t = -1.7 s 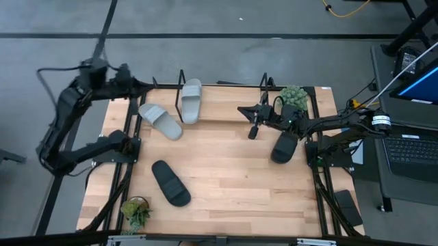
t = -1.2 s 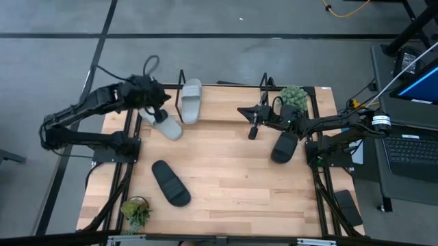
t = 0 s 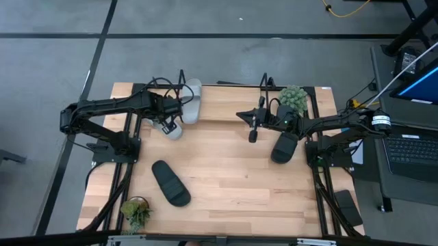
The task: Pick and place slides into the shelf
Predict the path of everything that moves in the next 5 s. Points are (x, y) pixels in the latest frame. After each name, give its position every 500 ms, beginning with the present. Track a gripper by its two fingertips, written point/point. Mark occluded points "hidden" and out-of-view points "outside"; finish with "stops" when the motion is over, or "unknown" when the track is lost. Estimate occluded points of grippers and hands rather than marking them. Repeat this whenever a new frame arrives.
light gray slide sandal: (160, 122) (160, 122) (160, 122) (160, 122) (160, 122) (161, 122) (161, 122) (161, 123) (167, 128) (181, 138) (197, 141)
robot's left gripper: (162, 114)/(162, 114) (152, 118)/(154, 121) (157, 121)/(161, 125) (156, 120)/(159, 125) (155, 119)/(158, 123) (153, 117)/(157, 121) (153, 117)/(156, 120) (154, 120)/(154, 120) (159, 123)/(159, 123) (172, 133)/(172, 133) (192, 137)/(192, 137)

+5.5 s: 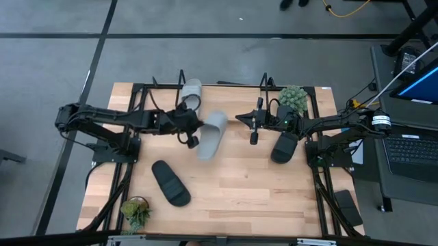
light gray slide sandal: (213, 135) (213, 119) (216, 106) (217, 99) (216, 98) (215, 101) (213, 102) (211, 101) stops
robot's left gripper: (204, 123)/(204, 123) (205, 104)/(205, 104) (211, 90)/(211, 90) (212, 89)/(212, 89) (211, 88)/(211, 88) (209, 92)/(209, 92) (207, 93)/(207, 93) (205, 92)/(205, 92) (203, 92)/(204, 94) (203, 90)/(204, 94) (204, 85)/(205, 90)

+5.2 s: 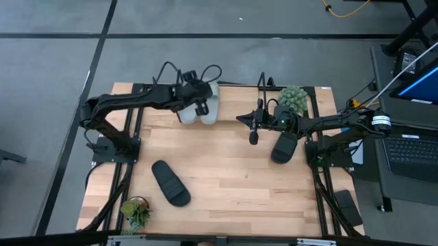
robot's left gripper: (205, 86)/(206, 90) (196, 109)/(197, 109) (189, 140)/(189, 140) (191, 176)/(191, 176) (182, 202)/(182, 202) (179, 198)/(179, 198) (175, 183)/(175, 183) (174, 180)/(176, 184) (166, 178)/(170, 183) (167, 184)/(170, 189) (167, 183)/(170, 187)
robot's right gripper: (236, 118)/(236, 118) (235, 124)/(235, 123) (235, 138)/(235, 137) (236, 152)/(236, 151) (240, 169)/(240, 169) stops

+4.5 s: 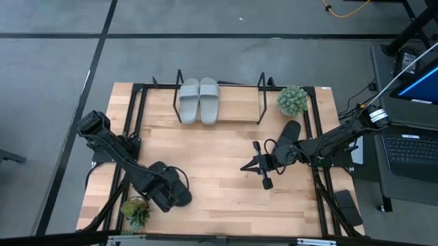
black slide sandal: (172, 184) (172, 185) (173, 185) (175, 190) (177, 192) (177, 192) (177, 192) (177, 192) (178, 193) (179, 197) (179, 197)
robot's left gripper: (167, 184)/(170, 189) (167, 183)/(170, 187) (170, 187)/(172, 191) (172, 191)/(174, 196) (173, 193)/(175, 197) (171, 190)/(173, 194) (171, 190)/(173, 194) (174, 191)/(176, 195) (174, 192)/(175, 194) stops

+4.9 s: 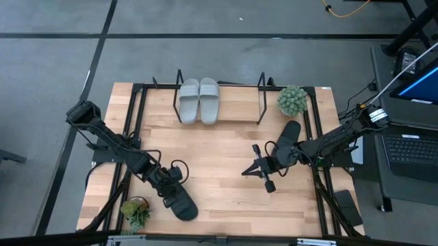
black slide sandal: (179, 197) (179, 197) (180, 199) (181, 199) (183, 197) (189, 186) (194, 174) (196, 165) (198, 160) (198, 156) (197, 155)
robot's left gripper: (176, 195)/(177, 196) (175, 196)/(176, 198) (176, 200)/(177, 201) (176, 201)/(176, 202) (180, 198)/(180, 198) (188, 186)/(188, 186) (195, 170)/(195, 170) (196, 161)/(196, 161) (197, 158)/(197, 158) (198, 155)/(198, 155) (196, 152)/(197, 156)
robot's right gripper: (242, 176)/(242, 175) (242, 176)/(242, 175) (242, 176)/(242, 175) (242, 176)/(242, 175) (242, 176)/(242, 175) (242, 176)/(242, 175) (240, 174)/(240, 174) (229, 179)/(229, 179) (222, 186)/(220, 182) stops

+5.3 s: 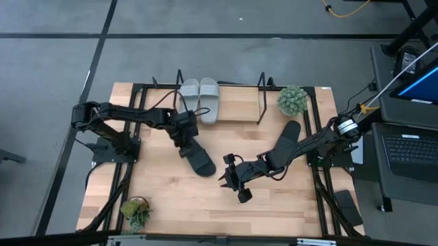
robot's left gripper: (192, 153)/(193, 156) (183, 151)/(184, 153) (185, 137)/(185, 140) (191, 149)/(191, 149) (191, 158)/(191, 159) stops
robot's right gripper: (222, 186)/(219, 181) (221, 185)/(219, 180) (219, 177)/(217, 171) (220, 177)/(218, 172) (215, 177)/(213, 172) (214, 174)/(212, 170) (215, 175)/(213, 170) (215, 173)/(213, 169) (213, 170)/(213, 169) (214, 170)/(213, 170) (214, 180)/(213, 180)

